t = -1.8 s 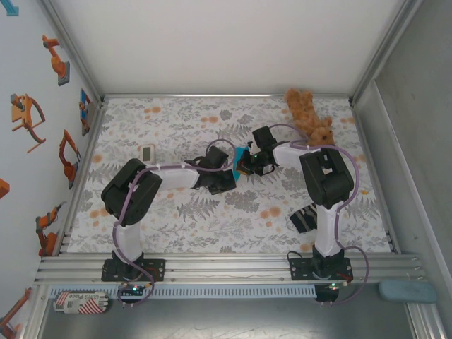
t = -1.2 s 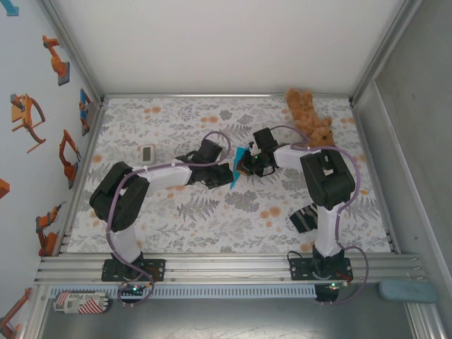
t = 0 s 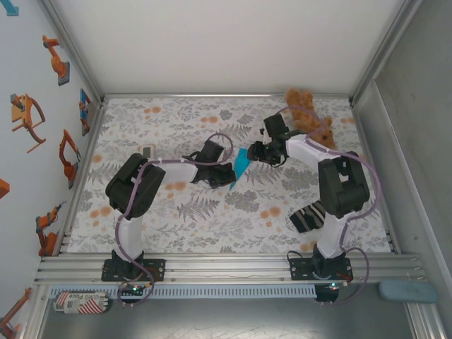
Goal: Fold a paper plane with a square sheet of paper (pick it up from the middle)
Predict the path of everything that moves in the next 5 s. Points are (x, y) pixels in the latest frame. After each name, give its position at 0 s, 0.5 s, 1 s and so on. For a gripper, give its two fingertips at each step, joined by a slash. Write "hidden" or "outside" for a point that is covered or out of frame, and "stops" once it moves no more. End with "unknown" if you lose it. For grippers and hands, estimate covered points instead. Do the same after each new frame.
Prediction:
robot's left gripper: (235, 181)/(235, 181) (235, 182)/(235, 182) (237, 179)/(238, 179) (242, 167)/(243, 167) (240, 172)/(241, 172) (240, 172)/(240, 172) (240, 172)/(240, 172) (240, 172)/(240, 172) (239, 173)/(239, 173) (239, 173)/(239, 173) (235, 169)/(239, 168)
robot's right gripper: (250, 157)/(260, 159) (246, 163)/(256, 164) (246, 163)/(256, 164) (246, 163)/(257, 164) (246, 163)/(257, 164) (253, 156)/(259, 157) (246, 163)/(246, 163) (244, 164)/(244, 164) (244, 163)/(244, 163) (257, 144)/(257, 144) (263, 131)/(264, 131)

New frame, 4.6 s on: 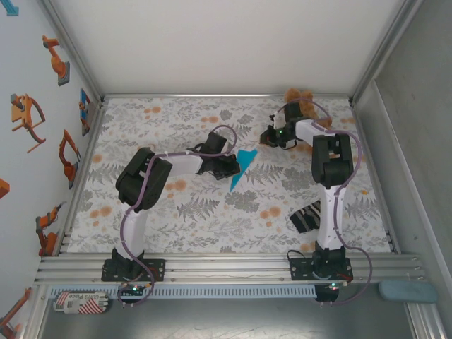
blue paper plane: (242, 165) (239, 165) (239, 165) (239, 165) (239, 165) (233, 163) (209, 153) (203, 165) (209, 166) (214, 166) (215, 165)
robot's left gripper: (239, 173)/(239, 173) (230, 164)/(237, 162) (180, 169)/(201, 161) (162, 173)/(184, 165) (165, 176)/(187, 167) (166, 175)/(187, 166) (158, 176)/(177, 164) (163, 177)/(180, 164) (179, 179)/(193, 168) (195, 172)/(204, 165) (203, 166)/(205, 164)
robot's right gripper: (259, 142)/(259, 142) (263, 132)/(265, 133) (240, 160)/(251, 163) (233, 160)/(245, 163) (242, 164)/(248, 166) (245, 165)/(246, 165) (213, 146)/(213, 146) (210, 161)/(210, 161) (216, 162)/(216, 162) (221, 165)/(222, 165) (222, 165)/(222, 165)

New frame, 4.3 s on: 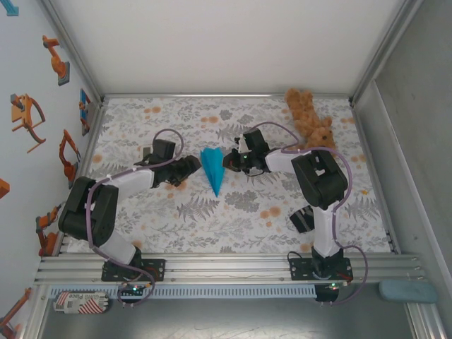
blue paper plane: (213, 167) (215, 165) (216, 164) (218, 164) (218, 166) (218, 166) (218, 166) (219, 166) (219, 166) (220, 167) (230, 162)
robot's left gripper: (188, 175)/(200, 167) (201, 167)/(205, 164) (204, 166)/(204, 166) (204, 161)/(204, 161) (204, 166)/(204, 166) (205, 164)/(205, 164) (206, 164)/(206, 164) (207, 165)/(207, 165) (207, 165)/(207, 165) (206, 166)/(208, 165) (181, 165)/(197, 155)
robot's right gripper: (221, 165)/(222, 165) (222, 165)/(222, 165) (225, 167)/(226, 167) (230, 161)/(230, 161) (233, 165)/(234, 166) (227, 162)/(236, 163) (213, 177)/(225, 177) (211, 177)/(222, 175) (215, 176)/(223, 176) (218, 176)/(222, 175) (229, 169)/(230, 169)

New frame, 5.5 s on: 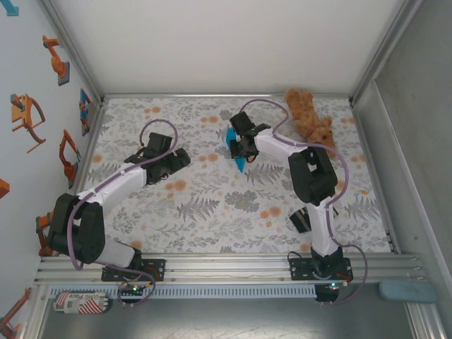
robot's left gripper: (163, 170)/(184, 159) (165, 172)/(185, 162) (166, 174)/(187, 163) (167, 174)/(187, 164) (165, 170)/(186, 160) (145, 157)/(168, 146) (118, 162)/(144, 154) (117, 162)/(142, 157) (124, 164)/(147, 162) (126, 157)/(150, 156) (126, 158)/(149, 156)
robot's right gripper: (237, 153)/(239, 153) (240, 156)/(242, 156) (239, 155)/(244, 154) (238, 150)/(245, 149) (238, 148)/(245, 148) (249, 128)/(261, 129) (304, 147)/(326, 152) (316, 159)/(337, 164) (313, 159)/(333, 162) (309, 154)/(334, 159) (309, 156)/(333, 160)

